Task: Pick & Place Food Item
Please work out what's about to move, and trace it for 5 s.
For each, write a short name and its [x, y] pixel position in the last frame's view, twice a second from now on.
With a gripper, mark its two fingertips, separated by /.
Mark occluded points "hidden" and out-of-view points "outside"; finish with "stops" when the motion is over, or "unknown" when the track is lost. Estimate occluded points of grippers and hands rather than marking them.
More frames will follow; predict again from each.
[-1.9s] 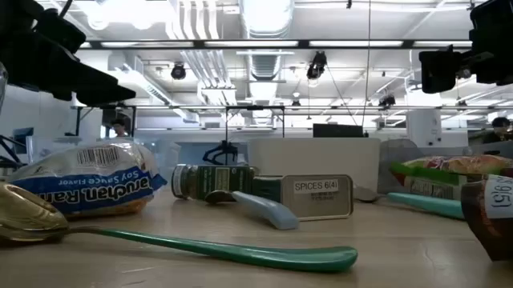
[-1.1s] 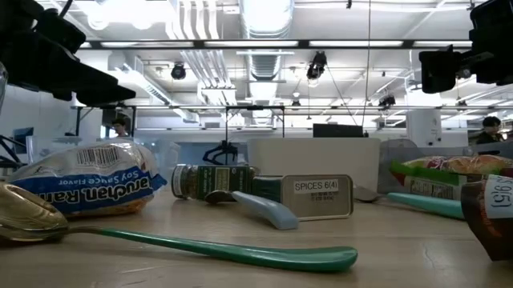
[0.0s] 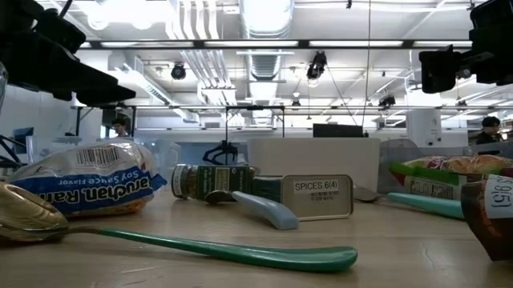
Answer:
robot's left gripper: [136, 96]/[117, 85] [136, 96]/[117, 85] [139, 82]/[124, 68] [136, 78]/[139, 44] [156, 93]/[175, 58] [165, 122]/[190, 90] [174, 123]/[196, 94] [157, 136]/[193, 122] [145, 167]/[185, 162] [140, 184]/[180, 182] [152, 184]/[177, 183]
robot's right gripper: [468, 36]/[420, 57] outside/[416, 21] outside outside/[380, 22] outside/[379, 21] outside/[381, 17] outside/[381, 16] outside/[381, 19] outside/[382, 13] stops

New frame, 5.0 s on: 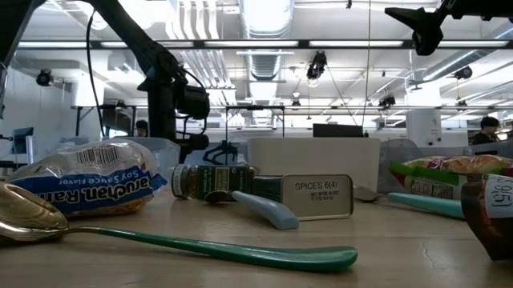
clear plastic bin: [104, 164] [104, 164] [104, 164] [97, 163] [91, 163] [90, 163] [82, 164] stops
black bowl: hidden hidden hidden [10, 88] [40, 133] [48, 144] stops
robot's left gripper: [152, 184]/[177, 183] [151, 191]/[175, 190] [156, 191]/[170, 191] [163, 191]/[166, 191] [164, 187]/[164, 187] [166, 182]/[166, 182] [173, 158]/[173, 158] [172, 125]/[172, 125] [130, 113]/[130, 113] [104, 107]/[104, 107] [82, 151]/[82, 151]
robot's right gripper: outside/[383, 12] outside/[383, 12] outside/[384, 10] outside/[384, 10] outside/[384, 10] outside/[384, 10] outside/[384, 11] outside/[384, 11] outside/[384, 11] outside/[383, 11] outside/[377, 22]

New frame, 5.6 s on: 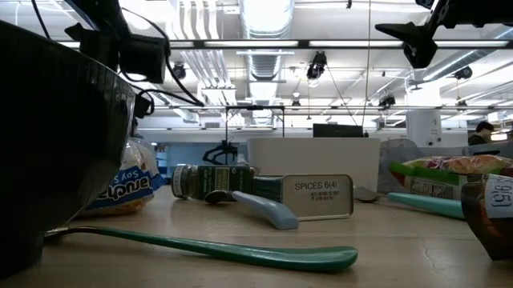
robot's left gripper: [90, 163]/[90, 163] [99, 179]/[99, 179] [100, 179]/[100, 179] [93, 177]/[93, 180] [97, 165]/[98, 169] [104, 144]/[106, 145] [148, 108]/[153, 101] [150, 99]/[155, 88] [161, 85]/[165, 71] [143, 95]/[149, 76] [140, 97]/[146, 79]
robot's right gripper: outside/[374, 28] outside/[374, 28] outside/[374, 28] outside/[374, 28] outside/[374, 28] outside/[374, 28] outside/[375, 28] outside/[372, 36] [404, 27]/[412, 64] [416, 40]/[401, 72] [427, 122]/[406, 133]

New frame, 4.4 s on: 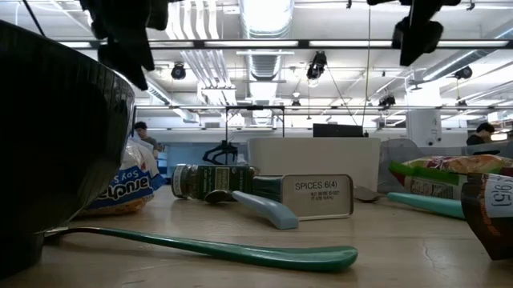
green and red noodle packet: [454, 178] [454, 178] [454, 178] [453, 178] [453, 178] [452, 177] [451, 175] [450, 174] [455, 145] [436, 83] [407, 51]
robot's left gripper: [146, 90]/[152, 72] [141, 97]/[146, 79] [138, 96]/[139, 77] stops
robot's right gripper: [413, 31]/[403, 65] [423, 105]/[401, 122] [414, 159]/[403, 159] [409, 167]/[402, 166] [396, 163]/[381, 159] [405, 182]/[388, 173] [408, 189]/[397, 183] [397, 179]/[397, 179] [402, 133]/[402, 133] [386, 45]/[386, 45] [378, 15]/[378, 15]

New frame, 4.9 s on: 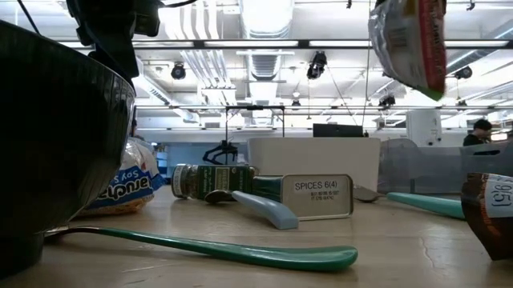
green and red noodle packet: [409, 43] [397, 83] [400, 118] [405, 145] [404, 151] [407, 156] [418, 168] stops
robot's right gripper: [379, 10]/[379, 10] [377, 57]/[377, 57] [372, 86]/[372, 87] [377, 110]/[377, 111] [373, 117]/[373, 117] [370, 119]/[374, 125] [367, 115]/[377, 130] [359, 78]/[367, 97] [407, 57]/[426, 74] [478, 63]/outside outside

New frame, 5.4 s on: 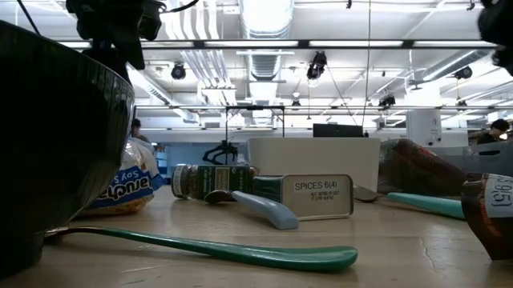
wooden utensil: hidden hidden hidden hidden hidden hidden [310, 18] [254, 6] [237, 2] [245, 1] hidden
robot's left gripper: [132, 95]/[141, 70] [129, 94]/[137, 66] [132, 89]/[139, 60] [135, 83]/[143, 53] [171, 57]/[180, 17] [207, 20]/outside [224, 10]/outside [235, 20]/outside [242, 3]/outside outside outside
robot's right gripper: outside outside outside outside [495, 149]/[499, 151] [381, 65]/[383, 68] [305, 14]/[306, 16] outside outside outside outside

